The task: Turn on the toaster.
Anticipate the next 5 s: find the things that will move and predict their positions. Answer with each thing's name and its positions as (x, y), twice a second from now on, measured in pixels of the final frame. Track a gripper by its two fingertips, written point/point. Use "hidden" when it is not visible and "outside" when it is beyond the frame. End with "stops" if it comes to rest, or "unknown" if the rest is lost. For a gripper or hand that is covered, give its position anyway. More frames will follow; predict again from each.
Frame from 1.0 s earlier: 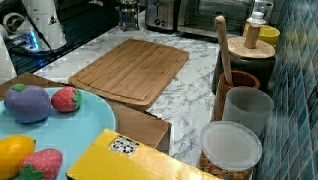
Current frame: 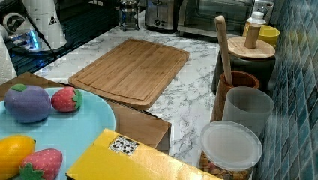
toaster lever: (157, 3) (157, 3) (157, 3) (157, 3) (157, 3) (157, 4) (157, 5) (157, 7) (157, 8) (157, 10) (157, 12)
robot gripper: outside outside (163, 8)/(166, 8) outside outside outside outside outside (154, 7)/(157, 8) (154, 9)/(157, 10) (154, 11)/(157, 11)

